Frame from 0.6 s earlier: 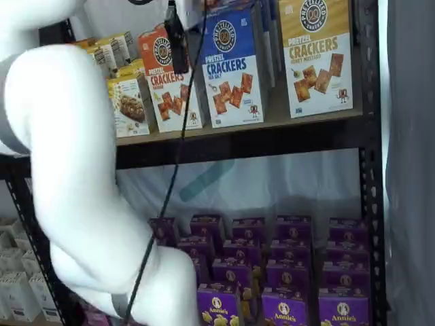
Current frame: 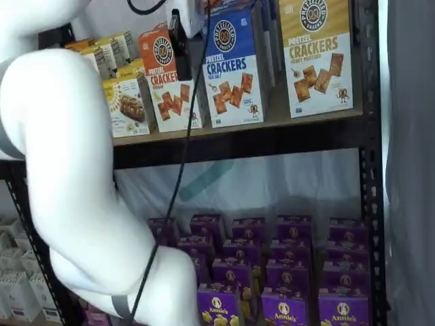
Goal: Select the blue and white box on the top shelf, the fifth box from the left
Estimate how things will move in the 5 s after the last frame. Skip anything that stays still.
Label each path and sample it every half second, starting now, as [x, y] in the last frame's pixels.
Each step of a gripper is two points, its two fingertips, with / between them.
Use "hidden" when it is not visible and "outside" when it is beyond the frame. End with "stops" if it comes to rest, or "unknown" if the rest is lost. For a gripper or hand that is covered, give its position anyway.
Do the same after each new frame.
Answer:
black two-finger gripper: [184, 79]/[190, 74] [181, 61]/[188, 57] [177, 43]/[187, 40] [182, 35]/[193, 34] [188, 29]/[198, 29] [195, 29]/[205, 28] [202, 30]/[211, 29] [207, 35]/[216, 33] [210, 41]/[218, 38] [211, 43]/[218, 40] [212, 45]/[219, 41]

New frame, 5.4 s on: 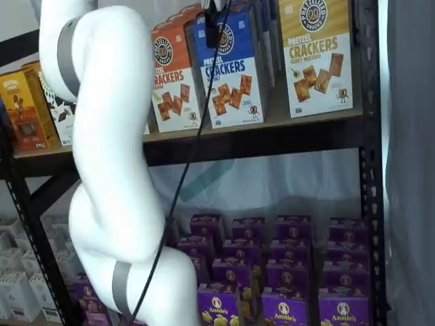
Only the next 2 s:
blue and white pretzel crackers box: [231, 68] [231, 68] [229, 68] [220, 72] [214, 81]
black two-finger gripper: [213, 47]/[219, 43] [213, 47]/[219, 43] [210, 47]/[216, 43] [201, 50]/[208, 46] [193, 59]/[201, 54]

